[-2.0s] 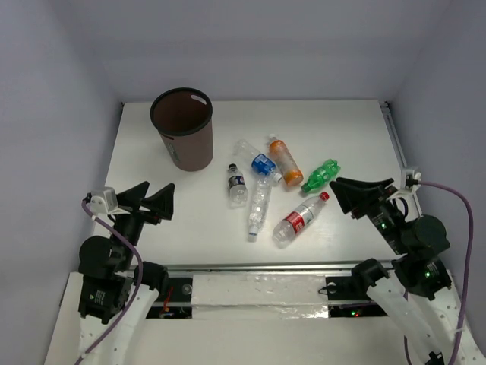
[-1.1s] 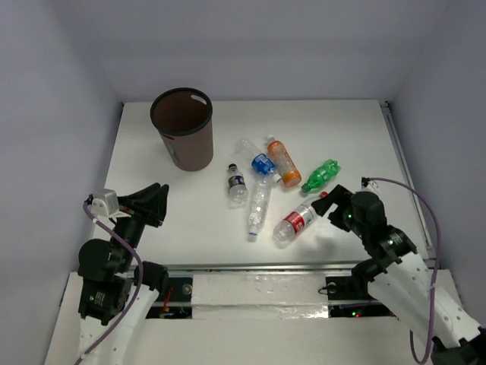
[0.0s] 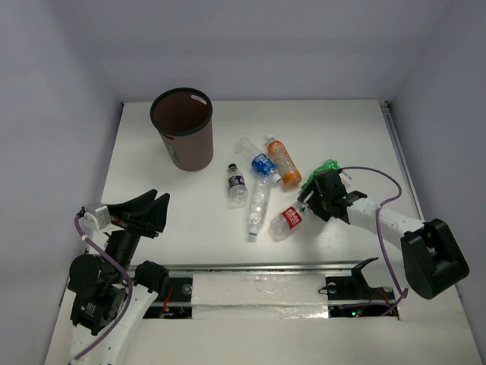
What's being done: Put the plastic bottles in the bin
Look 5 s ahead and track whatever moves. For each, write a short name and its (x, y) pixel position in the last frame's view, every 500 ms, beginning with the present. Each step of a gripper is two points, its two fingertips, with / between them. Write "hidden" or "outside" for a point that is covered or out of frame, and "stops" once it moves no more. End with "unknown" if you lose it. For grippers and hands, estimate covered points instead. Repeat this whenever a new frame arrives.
red-label bottle: (295, 216) (302, 212) (262, 100) (224, 75) (209, 72) (199, 83) hidden hidden hidden hidden hidden
clear unlabeled bottle: (259, 205) (259, 205) (259, 205) (259, 205) (259, 205) (259, 205) (259, 205) (259, 205) (259, 204) (256, 197) (180, 123)
robot's left gripper: (158, 187)/(167, 190) (159, 188)/(168, 190) (165, 183)/(174, 185) (189, 185)/(199, 185) (186, 182)/(196, 182) (185, 182)/(196, 181) (230, 179)/(241, 180) (256, 189)/(275, 194) (256, 191)/(270, 196) (256, 182)/(268, 186) (172, 104)/(187, 99)
robot's right gripper: (300, 197)/(315, 210) (311, 193)/(322, 204) (267, 80)/(285, 86) (220, 58)/(239, 58) (206, 48)/(225, 48) (185, 71)/(212, 65) (258, 72)/(263, 71) (308, 146)/(326, 145) (309, 161)/(326, 159) (304, 165)/(321, 164) (271, 174)/(284, 172)

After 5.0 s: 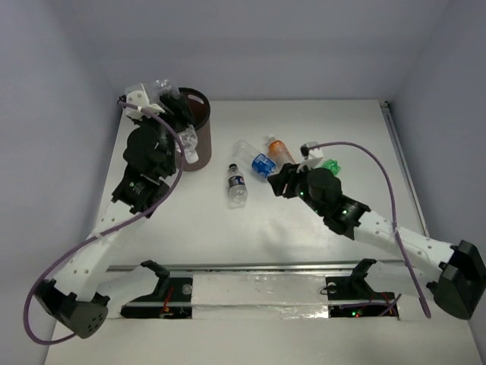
brown bin: (181, 128) (178, 121) (176, 116) stops
clear unlabeled bottle: (175, 119) (177, 93) (174, 86) hidden hidden hidden hidden hidden hidden hidden hidden
small black-capped bottle: (237, 185) (237, 185) (237, 185) (237, 185) (237, 185) (237, 185) (239, 183) (230, 155) (190, 75) (181, 63) (180, 73)
robot's left gripper: (168, 101)/(183, 96) (164, 73)/(178, 70) (163, 64)/(177, 61) (149, 45)/(164, 41) (152, 74)/(178, 69) (124, 43)/(146, 34) (150, 117)/(163, 113) (154, 158)/(168, 156) (149, 165)/(163, 163) (151, 168)/(165, 166) (152, 169)/(166, 167)
robot's right gripper: (269, 175)/(282, 173) (239, 184)/(260, 178) (230, 184)/(252, 178) (228, 175)/(251, 170) (221, 171)/(244, 166) (229, 183)/(249, 179) (232, 178)/(244, 176) (228, 151)/(241, 148) (185, 53)/(198, 53) (178, 66)/(189, 68) (180, 65)/(191, 67)

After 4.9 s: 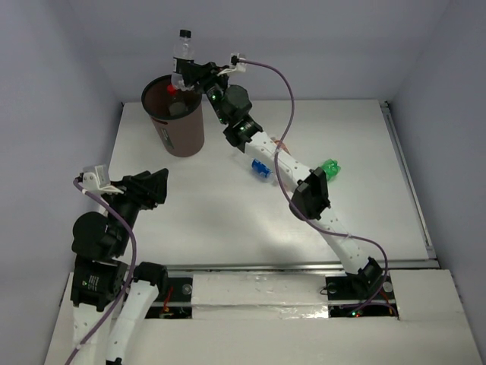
small black-capped bottle: (183, 63) (172, 100) (166, 107) (166, 107) (166, 107) (166, 107) (166, 107) (166, 107) hidden hidden (166, 107)
blue-label bottle: (257, 160) (257, 160) (257, 160) (257, 160) (257, 160) (258, 160) (254, 160) (247, 149) (181, 75) (158, 66) (159, 76)
robot's left gripper: (152, 169)/(165, 167) (153, 170)/(167, 168) (167, 157)/(169, 157) (231, 159)/(247, 153) (240, 150)/(257, 138) (239, 155)/(256, 144) (240, 157)/(251, 149) (235, 143)/(245, 138) (152, 44)/(166, 34) (139, 55)/(151, 49) (141, 59)/(152, 52)
robot's right gripper: (181, 60)/(192, 62) (176, 75)/(194, 78) (201, 70)/(206, 70) (301, 118)/(303, 118) (306, 151)/(319, 150) (296, 168)/(307, 165) (296, 177)/(306, 172) (295, 176)/(305, 171) (293, 178)/(302, 172) (293, 182)/(301, 176) (289, 186)/(296, 179)

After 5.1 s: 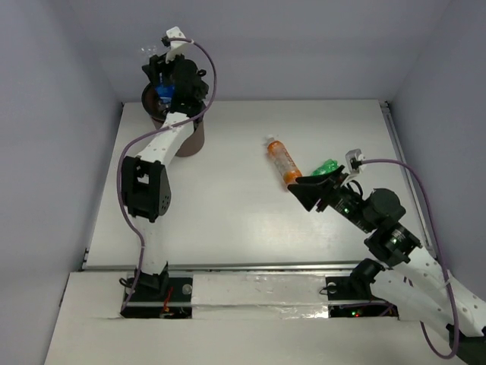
brown bin: (175, 115) (175, 115) (175, 115) (175, 115) (175, 115) (174, 113) (180, 123) (192, 144) (194, 149) stops
red-label bottle: hidden hidden (178, 105) (178, 105) (178, 105) (175, 103) (182, 113) (197, 133) (200, 138) stops
blue-label bottle: (159, 78) (165, 90) (169, 100) (169, 100) (169, 100) (164, 100) (169, 110) (184, 132) (187, 140) stops
orange bottle: (284, 161) (284, 161) (284, 161) (284, 161) (284, 161) (284, 162) (285, 166) (280, 132) (254, 91) (214, 73) (203, 92)
robot's left gripper: (145, 66)/(157, 60) (141, 71)/(165, 58) (119, 51)/(121, 48) (120, 100)/(128, 92) (136, 107)/(143, 100) (143, 106)/(144, 105) (148, 113)/(149, 113) (162, 131)/(163, 131) (146, 130)/(166, 119) (118, 129)/(143, 119) (124, 137)/(149, 127)
robot's right gripper: (288, 184)/(296, 178) (285, 178)/(287, 177) (268, 138)/(285, 137) (273, 147)/(295, 145) (272, 152)/(292, 149) (270, 152)/(288, 149) (271, 157)/(286, 154) (267, 122)/(281, 120) (251, 74)/(261, 74) (205, 50)/(222, 48) (188, 87)/(206, 81)

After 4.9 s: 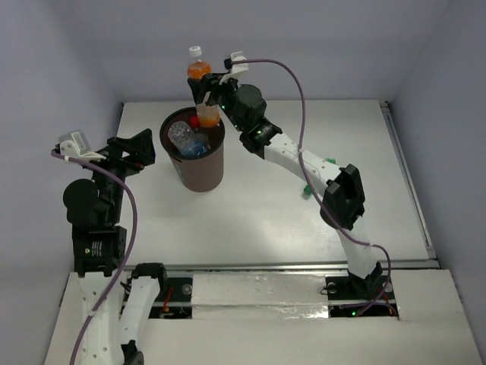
orange bottle: (204, 90) (202, 103) (202, 108) (202, 108) (202, 108) (202, 108) (202, 108) (202, 108) (202, 108) (193, 118) (187, 126)
green bottle: (322, 176) (322, 176) (322, 176) (322, 176) (322, 176) (323, 175) (325, 177) (316, 145) (246, 73) (196, 74) (189, 98)
robot's left gripper: (124, 137)/(148, 128) (126, 137)/(150, 128) (125, 142)/(149, 133) (147, 149)/(148, 149) (152, 176)/(157, 177) (152, 178)/(157, 179) (149, 177)/(155, 179) (147, 177)/(153, 178) (144, 173)/(150, 173) (144, 167)/(150, 166) (145, 167)/(151, 166)
robot's right gripper: (189, 78)/(207, 73) (191, 107)/(213, 98) (200, 86)/(226, 77) (283, 129)/(283, 129) (318, 165)/(341, 175) (321, 165)/(338, 173) (320, 167)/(335, 172) (318, 146)/(334, 152) (243, 53)/(262, 56) (181, 66)/(200, 62) (182, 93)/(201, 87)

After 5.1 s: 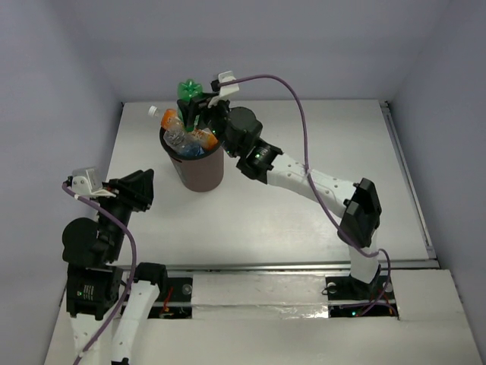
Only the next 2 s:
green bottle: (190, 103) (196, 79) (203, 88) (203, 110) (203, 111)
robot's left gripper: (145, 167)/(151, 166) (146, 168)/(152, 167) (146, 168)/(152, 168) (147, 169)/(153, 168) (136, 168)/(164, 166)
robot's right gripper: (180, 98)/(199, 92) (184, 82)/(205, 76) (192, 86)/(212, 82) (190, 105)/(215, 98) (235, 83)/(265, 79)

